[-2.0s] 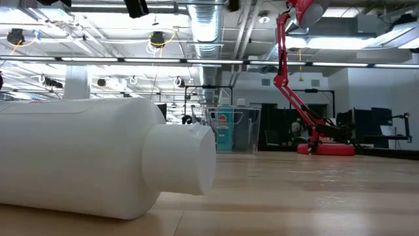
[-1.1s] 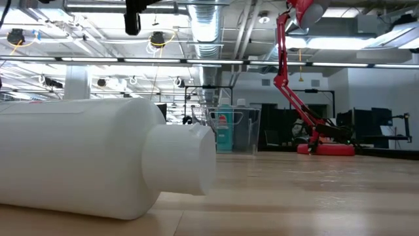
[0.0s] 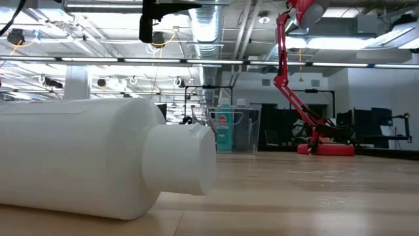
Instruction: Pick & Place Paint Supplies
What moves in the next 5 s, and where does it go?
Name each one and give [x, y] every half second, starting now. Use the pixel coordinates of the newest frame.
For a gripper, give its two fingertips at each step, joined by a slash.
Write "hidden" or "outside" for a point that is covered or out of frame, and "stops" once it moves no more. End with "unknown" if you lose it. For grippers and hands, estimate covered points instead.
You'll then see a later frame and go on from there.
robot's left gripper: [201, 3]/outside outside outside outside outside outside outside outside [198, 2]/outside outside outside

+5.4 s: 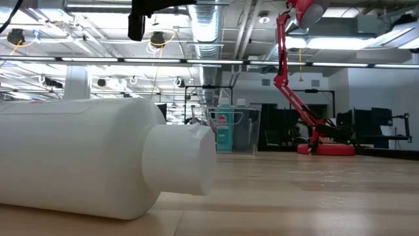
robot's left gripper: outside outside outside outside outside outside outside [100, 38]/[93, 17] [64, 91]/[57, 86] [63, 104]/[70, 102] [38, 114]/[58, 113]

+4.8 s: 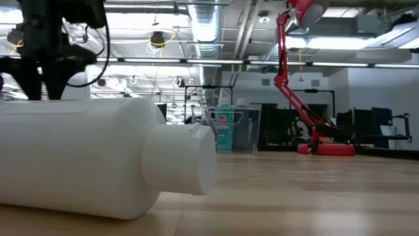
small blue paint bottle with white cap: hidden hidden hidden hidden hidden hidden hidden [131, 97] [136, 83] [140, 69] [149, 56]
robot's left gripper: [39, 110]/[56, 108] [46, 116]/[67, 114] [32, 128]/[54, 127] [25, 144]/[48, 143] [23, 153]/[46, 151] [45, 148]/[60, 145] [105, 125]/[114, 119] [137, 99]/[143, 92] [139, 98]/[145, 91] [144, 73]/[151, 68] [157, 54]/[164, 50]
robot's right gripper: outside outside outside outside outside outside outside outside outside/[224, 3] [194, 8]/[194, 14] outside

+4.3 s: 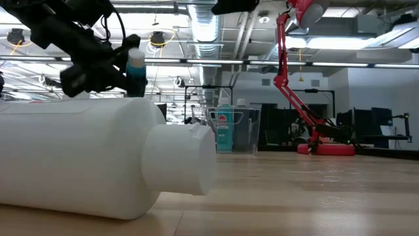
small blue paint bottle with white cap: [136, 74] [145, 61] [154, 49] [162, 38] [165, 33] [168, 33] [168, 33] [167, 35] [167, 34] [169, 32] [171, 32]
robot's left gripper: [139, 88]/[147, 82] [149, 57]/[156, 53] [167, 55]/[173, 50] [169, 53]/[174, 48] [174, 49]/[177, 44] [175, 47]/[179, 42] [176, 48]/[179, 43] [176, 48]/[179, 43] [176, 48]/[179, 43] [175, 50]/[179, 45] [177, 46]/[180, 40]
robot's right gripper: outside/[211, 12] outside [158, 9]/[166, 9] [159, 16]/[168, 15] [161, 20]/[169, 20] [161, 24]/[170, 23] [162, 25]/[171, 25] [162, 24]/[168, 24] [155, 29]/[162, 29] [162, 38]/[167, 35] [163, 25]/[167, 24]

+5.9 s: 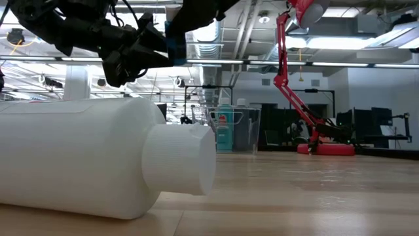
small blue paint bottle with white cap: [175, 35] [182, 37] [192, 33] [215, 21] [220, 61] [229, 90] [234, 106] [237, 114] [239, 122] [239, 129] [238, 131]
robot's left gripper: [175, 63]/[179, 53] [176, 69]/[179, 57] [175, 72]/[179, 58] [175, 72]/[179, 57] [175, 68]/[179, 51] [175, 64]/[179, 46] [174, 61]/[178, 41] stops
robot's right gripper: [167, 31]/[172, 31] [173, 38]/[177, 39] [182, 17]/[188, 25] [212, 14]/[218, 21] [215, 57]/[223, 62] [224, 83]/[233, 86] [227, 103]/[236, 105] [228, 114]/[237, 115] [231, 121]/[240, 122] [230, 129]/[239, 130] [231, 128]/[239, 130]

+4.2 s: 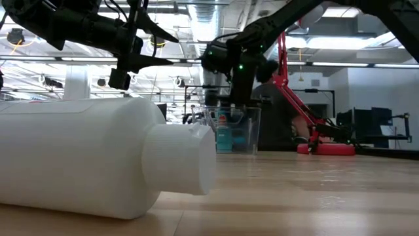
robot's right gripper: [230, 124]/[239, 125] [229, 128]/[238, 129] [230, 129]/[240, 130] [232, 129]/[242, 130] [230, 129]/[244, 130] [228, 129]/[243, 130] [225, 130]/[242, 132] [229, 132]/[246, 133] [229, 129]/[245, 130] [228, 123]/[245, 123] [218, 110]/[234, 109]

